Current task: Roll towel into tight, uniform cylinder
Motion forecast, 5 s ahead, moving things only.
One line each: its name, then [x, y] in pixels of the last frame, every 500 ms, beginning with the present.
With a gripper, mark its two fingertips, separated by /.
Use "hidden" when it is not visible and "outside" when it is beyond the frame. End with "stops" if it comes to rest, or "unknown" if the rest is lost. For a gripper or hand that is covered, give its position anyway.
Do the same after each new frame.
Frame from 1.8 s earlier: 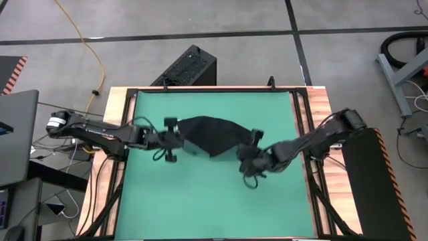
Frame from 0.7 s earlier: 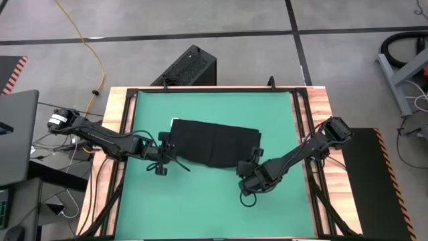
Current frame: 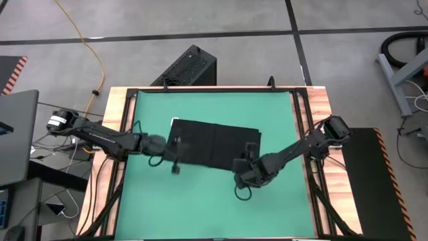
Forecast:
robot's left gripper: [198, 148]/[197, 153] [198, 143]/[198, 147] [196, 137]/[197, 140] [193, 139]/[193, 141] [192, 139]/[193, 141] [192, 139]/[193, 142] [189, 143]/[190, 145] [182, 153]/[183, 154] [170, 146]/[170, 146] [182, 120]/[182, 120] [185, 151]/[185, 151]
robot's right gripper: [238, 163]/[239, 156] [219, 146]/[217, 139] [219, 128]/[216, 122] [219, 129]/[215, 124] [217, 132]/[213, 127] [219, 134]/[214, 129] [213, 133]/[210, 129] [211, 129]/[208, 123] [216, 125]/[213, 120] [218, 118]/[216, 112] [218, 123]/[218, 123]

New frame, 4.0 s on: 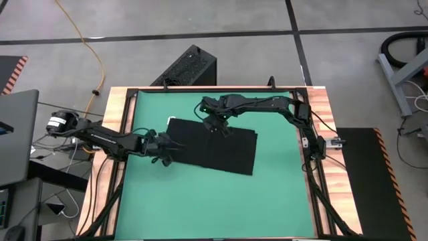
black towel: [209, 147] [208, 146] [208, 146] [208, 145] [215, 150] [212, 154] [206, 157] [203, 159] [203, 159] [200, 159] [193, 157]
robot's left gripper: [170, 146]/[170, 146] [182, 120]/[182, 120] [185, 151]/[185, 151] [185, 155]/[185, 155] [185, 155]/[185, 155] [183, 143]/[183, 143] [197, 150]/[197, 150] [197, 161]/[197, 161] [207, 170]/[207, 170] [198, 177]/[198, 177] [178, 166]/[178, 166]
robot's right gripper: [216, 125]/[213, 120] [218, 118]/[216, 112] [218, 123]/[218, 123] [238, 136]/[238, 136] [251, 149]/[251, 149] [225, 165]/[225, 165] [210, 153]/[210, 153] [213, 144]/[213, 144] [227, 139]/[227, 139] [229, 139]/[229, 139] [204, 125]/[204, 125]

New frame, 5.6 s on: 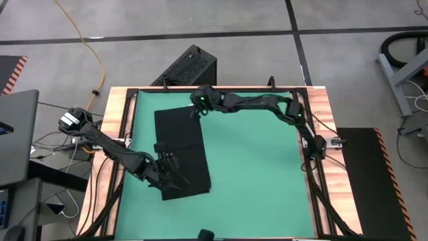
black towel: [183, 153] [183, 153] [187, 150] [192, 148] [195, 147] [197, 147] [201, 150] [204, 153] stops
robot's left gripper: [178, 161]/[178, 161] [175, 156]/[175, 156] [176, 156]/[176, 156] [180, 159]/[180, 159] [176, 164]/[176, 164] [174, 170]/[174, 170] [188, 183]/[188, 183] [185, 170]/[185, 171] [171, 150]/[171, 155] [172, 156]/[171, 161] [164, 149]/[163, 155]
robot's right gripper: [191, 102]/[191, 102] [191, 118]/[191, 118] [203, 119]/[203, 119] [223, 121]/[223, 121] [222, 138]/[222, 138] [237, 151]/[237, 151] [235, 159]/[235, 159] [239, 168]/[242, 162] [266, 149]/[272, 136] [276, 138]/[282, 128] [296, 165]/[293, 153]

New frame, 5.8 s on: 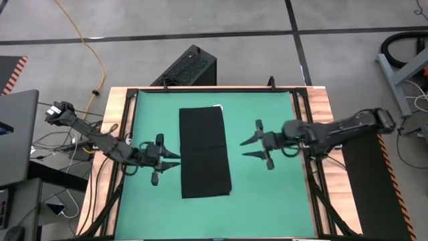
robot's left gripper: [182, 158]/[182, 163] [195, 175]/[195, 180] [193, 186]/[190, 195] [190, 193]/[187, 201] [189, 192]/[187, 200] [185, 191]/[182, 198] [184, 189]/[181, 197] [182, 191]/[180, 194] [186, 192]/[186, 192] [192, 196]/[192, 196] [194, 185]/[194, 185]
robot's right gripper: [243, 155]/[241, 145] [238, 171]/[235, 161] [230, 185]/[225, 172] [225, 197]/[218, 186] [226, 199]/[218, 188] [227, 198]/[219, 187] [227, 199]/[220, 189] [225, 194]/[221, 184] [222, 188]/[222, 187] [228, 188]/[227, 187] [228, 177]/[228, 177]

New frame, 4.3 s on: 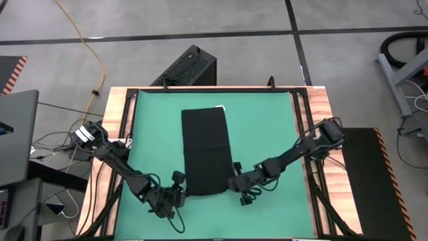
robot's left gripper: [190, 195]/[190, 195] [195, 189]/[195, 189] [193, 182]/[193, 182] [194, 178]/[194, 178] stops
robot's right gripper: [227, 188]/[227, 188] [227, 182]/[226, 182] [228, 172]/[228, 171] [229, 168]/[229, 168] [229, 169]/[229, 169] [229, 170]/[229, 169] [229, 170]/[229, 169] [230, 167]/[230, 163] [236, 168]/[235, 160] [233, 176]/[230, 167] [235, 179]/[231, 168]

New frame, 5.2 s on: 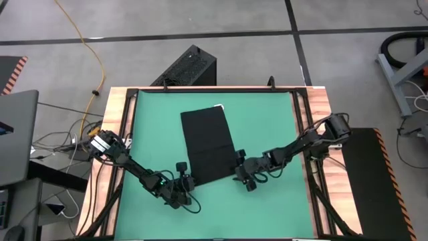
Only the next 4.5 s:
black towel: [209, 145] [209, 145] [208, 145] [209, 146] [210, 148] [213, 151] [208, 153] [205, 154] [202, 153] [200, 153]
robot's left gripper: [196, 178]/[196, 178] [196, 178]/[196, 178] [196, 178]/[196, 178] [198, 176]/[198, 176] [197, 178]/[197, 178] [196, 179]/[196, 179] [195, 187]/[195, 187] [193, 189]/[193, 189] stops
robot's right gripper: [234, 178]/[231, 167] [236, 175]/[234, 164] [236, 171]/[236, 163] [235, 170]/[236, 169] [231, 177]/[231, 176] [230, 179]/[230, 178] [231, 175]/[231, 175] [230, 170]/[230, 169] [228, 169]/[228, 168] [226, 160]/[226, 159]

